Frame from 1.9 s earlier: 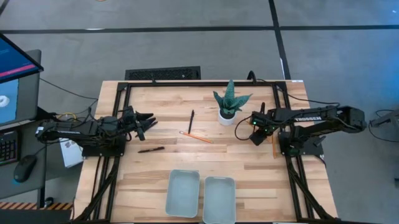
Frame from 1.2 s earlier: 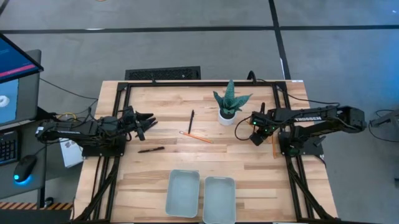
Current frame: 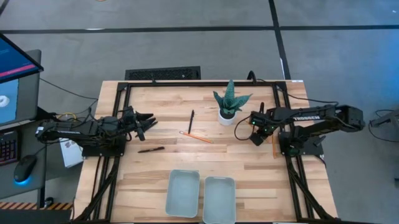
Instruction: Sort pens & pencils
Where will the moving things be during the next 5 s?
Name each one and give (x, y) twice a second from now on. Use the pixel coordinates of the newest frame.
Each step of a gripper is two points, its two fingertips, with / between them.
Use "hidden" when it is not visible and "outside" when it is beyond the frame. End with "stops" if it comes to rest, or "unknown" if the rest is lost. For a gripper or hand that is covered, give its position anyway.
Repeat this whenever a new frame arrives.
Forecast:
orange pencil: (258, 131) (256, 130) (252, 135) (240, 149) (223, 161) (218, 179) (218, 200) (218, 201) (220, 199) stops
robot's left gripper: (153, 114)/(155, 118) (153, 114)/(155, 118) (153, 114)/(155, 118) (153, 114)/(155, 118) (154, 118)/(156, 122) (155, 120)/(157, 124) stops
robot's right gripper: (260, 135)/(262, 134) (257, 134)/(258, 133) (255, 141)/(256, 140) (246, 155)/(248, 153) (225, 167)/(227, 166) (214, 193)/(215, 192) (219, 208)/(220, 208) (221, 207)/(222, 206) (222, 204)/(223, 204) stops

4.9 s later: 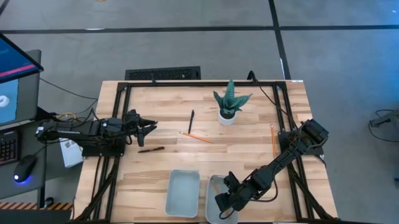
robot's left gripper: (155, 122)/(157, 126) (155, 122)/(157, 126) (156, 123)/(157, 127) (156, 122)/(157, 127) (154, 118)/(156, 121) stops
robot's right gripper: (222, 204)/(225, 203) (218, 205)/(221, 204) (222, 199)/(225, 197) (237, 165)/(240, 163) (261, 133)/(265, 131) (274, 126)/(278, 126) (274, 126)/(278, 126) (272, 123)/(276, 123) (272, 121)/(276, 121) (270, 124)/(275, 123) (271, 125)/(276, 124)

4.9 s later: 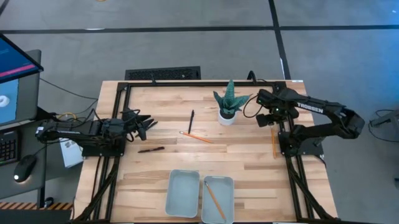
robot's right gripper: (271, 125)/(276, 123) (272, 125)/(277, 124) (270, 129)/(274, 129) (270, 132)/(274, 131) (269, 132)/(275, 131) (269, 130)/(275, 129) (269, 132)/(275, 131) (269, 131)/(273, 131) stops

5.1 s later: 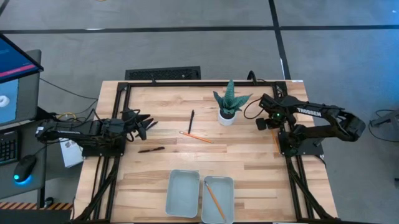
orange pencil: (276, 139) (276, 139) (276, 139) (276, 139) (276, 139) (276, 139) (276, 138) (275, 137) (270, 135) (265, 132) (263, 130)
robot's right gripper: (269, 129)/(272, 128) (271, 129)/(273, 128) (271, 130)/(274, 130) (271, 130)/(274, 130) (272, 130)/(273, 130) (272, 130)/(274, 130) (272, 130)/(274, 130) (271, 128)/(272, 128) (265, 125)/(267, 124) (258, 122)/(260, 122) (255, 119)/(257, 118)

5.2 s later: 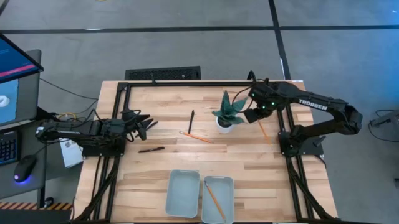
orange pencil: (262, 129) (258, 135) (254, 140) (246, 150) (233, 164) (217, 182) (216, 192) (218, 195) (220, 196) stops
robot's left gripper: (150, 115)/(153, 118) (150, 115)/(153, 118) (150, 115)/(153, 118) (150, 115)/(153, 118) (150, 117)/(153, 120) (152, 121)/(154, 124) (152, 123)/(154, 127) stops
robot's right gripper: (256, 118)/(257, 118) (255, 116)/(256, 115) (251, 124)/(253, 124) (236, 137)/(237, 136) (222, 153)/(223, 151) (206, 171)/(207, 169) (209, 182)/(210, 181) (212, 187)/(213, 186) (215, 189)/(217, 188) stops

